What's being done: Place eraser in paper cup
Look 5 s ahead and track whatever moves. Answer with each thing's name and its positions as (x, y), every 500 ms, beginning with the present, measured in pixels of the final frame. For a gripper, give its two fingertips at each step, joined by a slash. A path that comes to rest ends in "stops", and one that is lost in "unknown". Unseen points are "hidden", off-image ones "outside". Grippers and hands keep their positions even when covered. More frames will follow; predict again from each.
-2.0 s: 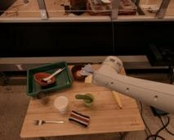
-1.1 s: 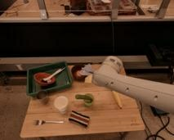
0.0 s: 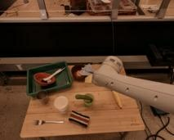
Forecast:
robot's right gripper: (106, 84)/(86, 82) (107, 84)/(87, 82) (105, 87)/(86, 92) (103, 89)/(88, 99) (104, 94)/(89, 106) (103, 96)/(88, 108) (94, 106)/(82, 120) (90, 110)/(80, 126) (87, 113)/(78, 130) (83, 117)/(77, 128) (79, 118)/(78, 120)

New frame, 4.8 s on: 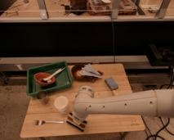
striped eraser: (77, 122) (77, 120) (78, 118) (78, 118) (80, 116) (82, 113) (82, 113) (82, 113) (81, 115) (80, 110) (72, 104)
robot's right gripper: (80, 118)/(78, 124) (79, 118)/(79, 119) (83, 115)/(77, 125) (83, 111)/(75, 131) (83, 112)/(76, 132) (82, 109)/(75, 130) (84, 106)/(78, 126) (85, 106)/(79, 123) (84, 113)/(82, 119) (83, 113)/(83, 114) (78, 104)/(77, 105)

